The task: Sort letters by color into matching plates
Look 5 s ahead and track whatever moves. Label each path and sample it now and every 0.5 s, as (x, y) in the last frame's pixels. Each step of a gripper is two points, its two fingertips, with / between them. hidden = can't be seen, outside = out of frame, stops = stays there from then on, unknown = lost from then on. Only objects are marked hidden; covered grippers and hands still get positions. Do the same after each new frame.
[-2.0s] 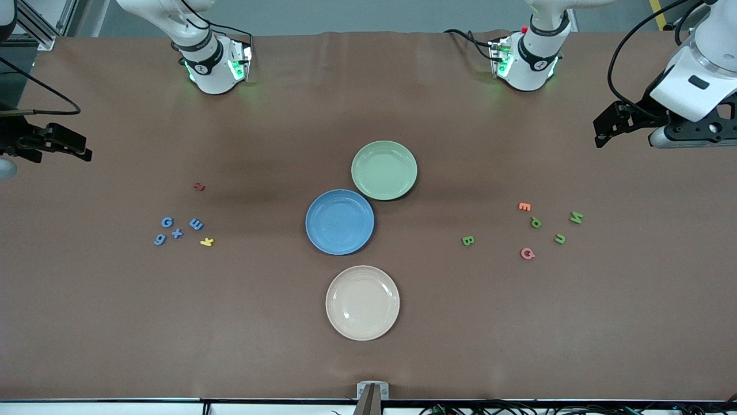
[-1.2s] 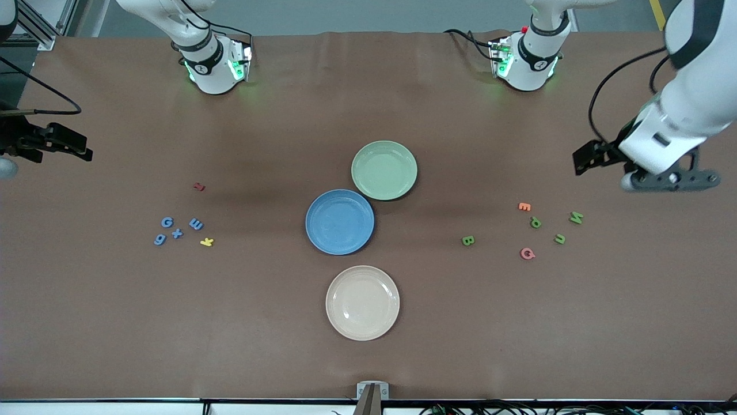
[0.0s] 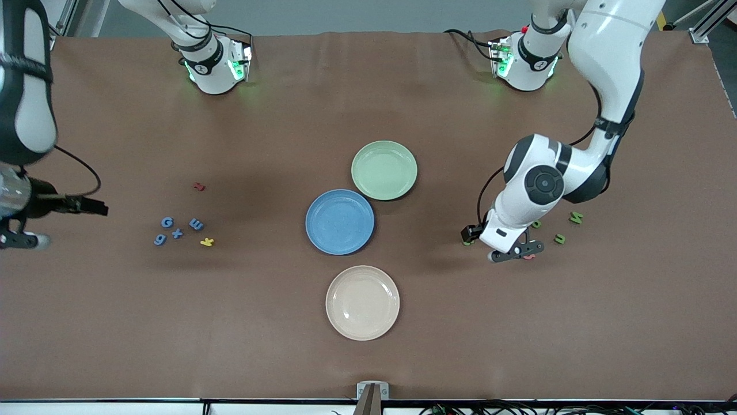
green letter B: (468, 241) hidden hidden hidden hidden hidden hidden (391, 171) stops
robot's left gripper: (468, 240)/(495, 233) (458, 242)/(480, 236) (460, 242)/(480, 237) (462, 242)/(473, 239) (430, 212)/(441, 209) (393, 179)/(403, 174) (380, 175)/(397, 164) (420, 204)/(445, 185) (473, 220)/(499, 202) (519, 223)/(544, 209) (524, 225)/(543, 213)
robot's right gripper: (69, 211)/(107, 213) (107, 235)/(140, 237) (131, 244)/(158, 245) (141, 242)/(162, 243) (146, 241)/(166, 242) (148, 240)/(165, 240) (151, 238)/(167, 239) (154, 238)/(164, 238) (157, 238)/(165, 238) (173, 227)/(182, 228) (236, 213)/(245, 214)

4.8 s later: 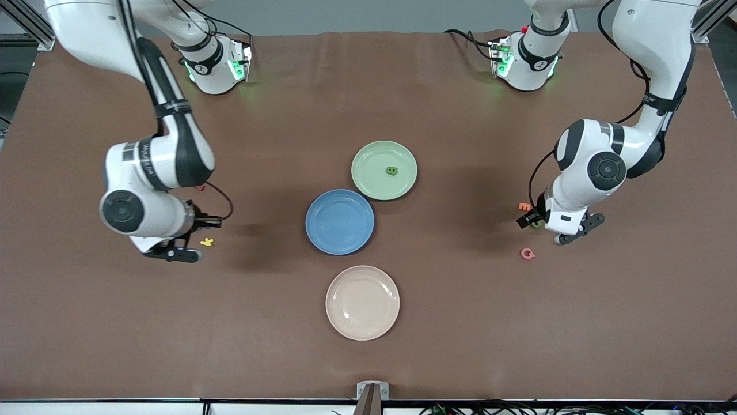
green letter S: (536, 222) hidden (536, 222) hidden hidden hidden hidden hidden hidden (388, 179) (388, 179)
robot's left gripper: (522, 223)/(543, 211) (526, 226)/(542, 215) (534, 231)/(549, 221) (531, 231)/(546, 222) (532, 228)/(540, 223) (529, 229)/(537, 225) (483, 212)/(491, 210) (427, 185)/(435, 181) (392, 173)/(400, 169) (384, 186)/(405, 174) (446, 218)/(473, 204)
robot's right gripper: (206, 219)/(215, 221) (270, 211)/(279, 212) (318, 211)/(326, 214) (334, 210)/(342, 213) (329, 206)/(346, 211) (252, 206)/(285, 210) (168, 214)/(201, 211) (145, 223)/(176, 216) (139, 225)/(166, 218) (153, 223)/(172, 218) (157, 224)/(174, 220)

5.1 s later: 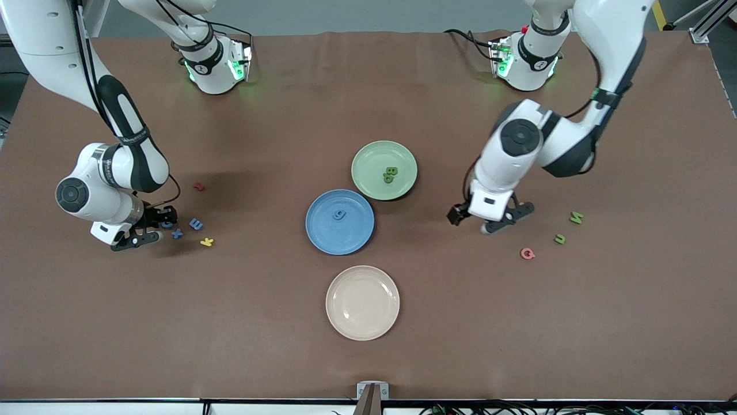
blue capital G: (167, 222) (167, 222) (167, 222) hidden hidden hidden hidden hidden hidden (354, 221) (354, 221)
robot's left gripper: (454, 222)/(482, 208) (526, 234)/(557, 228) (563, 235)/(593, 241) (561, 235)/(588, 243) (554, 236)/(578, 244) (553, 236)/(573, 243) (558, 240)/(566, 243) (536, 233)/(545, 236) (489, 214)/(499, 215) (439, 191)/(448, 191) (401, 164)/(410, 162)
robot's right gripper: (157, 225)/(174, 220) (159, 225)/(171, 221) (161, 224)/(172, 220) (170, 221)/(181, 218) (233, 214)/(245, 214) (298, 213)/(309, 215) (332, 216)/(343, 219) (346, 218)/(356, 220) (343, 217)/(363, 222) (296, 201)/(329, 208) (200, 206)/(234, 206)

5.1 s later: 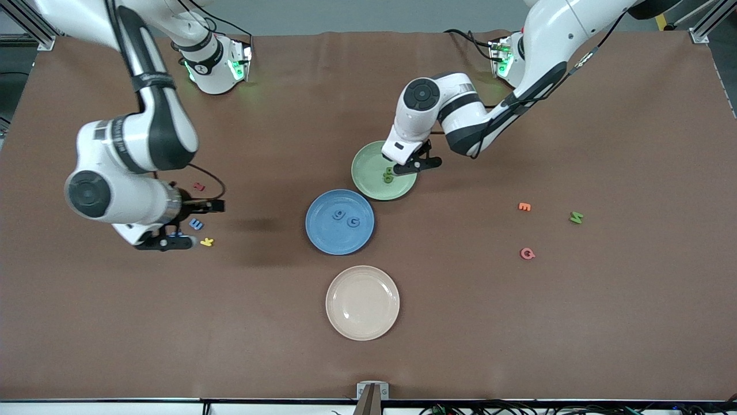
robot's left gripper: (398, 162)/(407, 160) (388, 163)/(396, 161) (382, 171)/(399, 166) (404, 201)/(431, 191) (473, 228)/(503, 219) (527, 232)/(560, 232) (563, 225)/(594, 232) (567, 222)/(594, 232) (566, 219)/(590, 229) (565, 217)/(587, 225) (568, 216)/(587, 223)
robot's right gripper: (189, 208)/(224, 207) (157, 228)/(189, 223) (176, 231)/(201, 227) (181, 232)/(203, 228) (184, 228)/(205, 225) (187, 226)/(206, 223) (190, 225)/(203, 223) (191, 225)/(203, 223) (198, 220)/(211, 219) (260, 210)/(274, 212) (318, 213)/(331, 217)

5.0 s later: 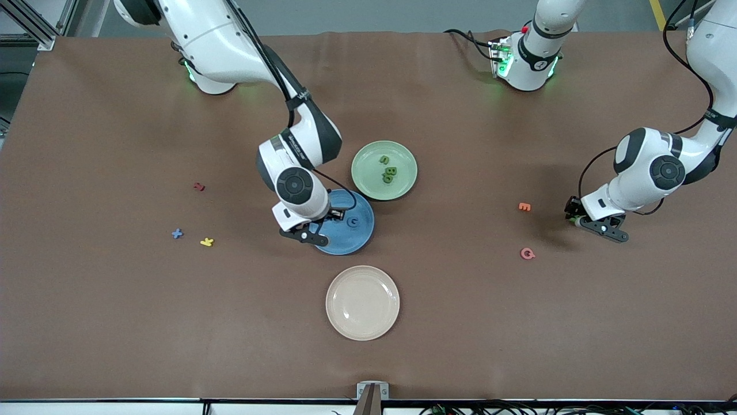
green letter N: (576, 217) hidden hidden hidden hidden hidden hidden hidden (385, 174) stops
robot's left gripper: (568, 216)/(587, 223) (573, 217)/(583, 221) (562, 217)/(574, 221) (513, 208)/(525, 210) (451, 190)/(463, 190) (409, 179)/(420, 178) (383, 177)/(393, 174) (378, 174)/(392, 169) (380, 193)/(407, 183) (412, 222)/(442, 212) (437, 235)/(468, 226)
robot's right gripper: (318, 213)/(331, 216) (316, 224)/(329, 228) (305, 216)/(332, 223) (228, 200)/(263, 206) (139, 215)/(174, 214) (120, 241)/(153, 235) (148, 243)/(176, 234) (163, 239)/(183, 232) (167, 238)/(183, 232) stops

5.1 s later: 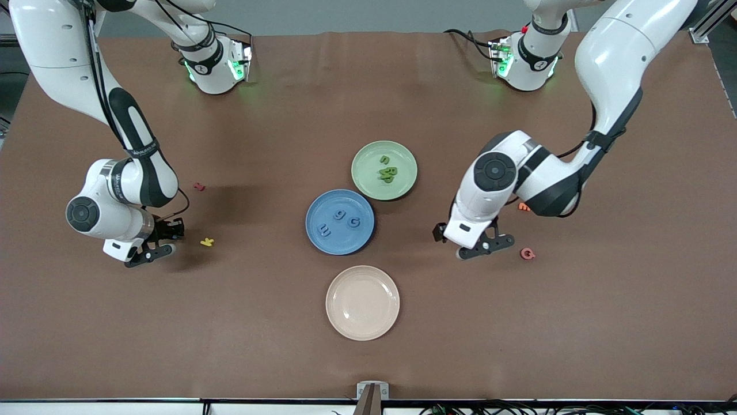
robot's left gripper: (444, 239)/(476, 230) (487, 253)/(522, 244) (528, 241)/(566, 234) (573, 204)/(616, 195) (613, 161)/(660, 159) (604, 141)/(653, 140) (601, 141)/(649, 139) (606, 143)/(654, 140) (625, 141)/(674, 136) (637, 138)/(686, 131) (640, 138)/(689, 131)
robot's right gripper: (172, 236)/(180, 233) (181, 232)/(190, 229) (247, 215)/(256, 214) (325, 197)/(334, 199) (343, 207)/(351, 209) (339, 207)/(357, 210) (315, 186)/(346, 194) (207, 154)/(246, 161) (91, 161)/(133, 158) (40, 162)/(87, 158) (28, 162)/(78, 157)

